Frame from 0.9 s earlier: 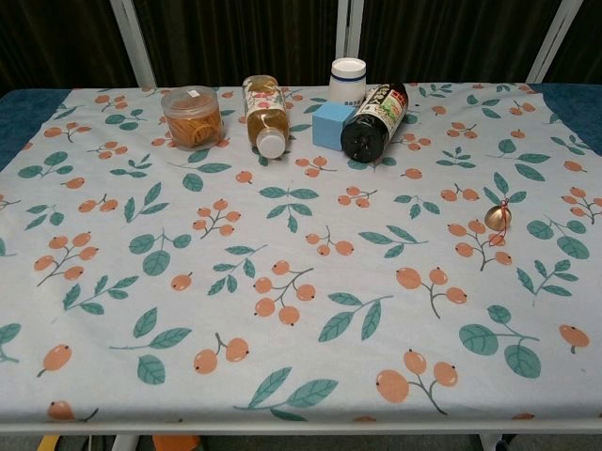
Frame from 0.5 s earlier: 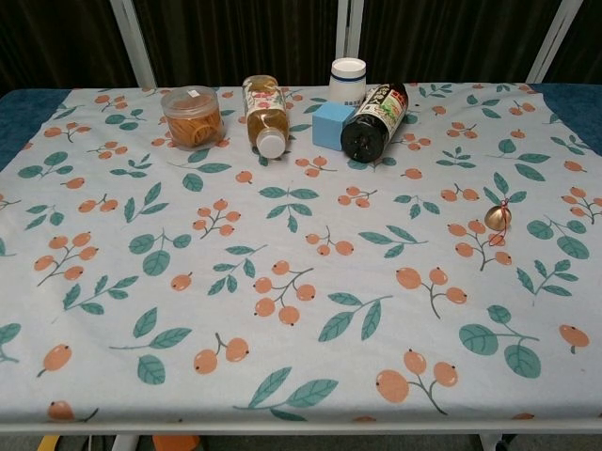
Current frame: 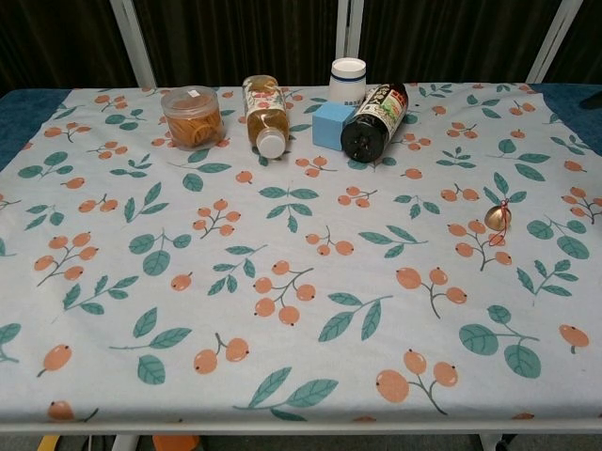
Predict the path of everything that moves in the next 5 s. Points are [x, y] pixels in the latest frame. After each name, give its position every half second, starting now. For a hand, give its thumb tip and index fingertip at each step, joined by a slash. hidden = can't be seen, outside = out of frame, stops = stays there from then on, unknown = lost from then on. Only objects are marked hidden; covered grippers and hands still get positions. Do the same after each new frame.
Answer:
small brass bell with red string: [499, 217] [499, 217] [498, 217] [498, 217] [498, 217] [498, 217] [499, 217] [512, 179] [531, 129] [545, 148] [532, 178]
right robot hand: [600, 195]/[579, 104] [544, 209]/[492, 130] [515, 215]/[474, 168] [506, 214]/[476, 185] [505, 211]/[492, 198] [505, 211]/[497, 202] [505, 209]/[501, 204] [519, 170]/[514, 166] [543, 119]/[539, 113] [556, 139]/[552, 133] [540, 170]/[536, 165]

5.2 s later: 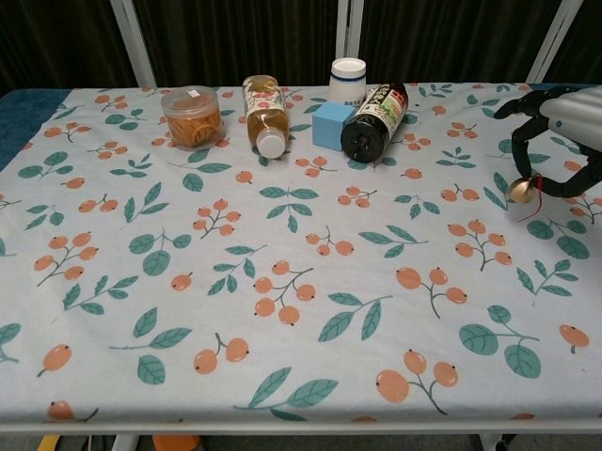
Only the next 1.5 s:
small brass bell with red string: [524, 190] [508, 203] [511, 207] [512, 208]
right robot hand: [531, 181]/[527, 177] [515, 195]/[510, 191] [517, 198]/[513, 195] [547, 194]/[509, 131]

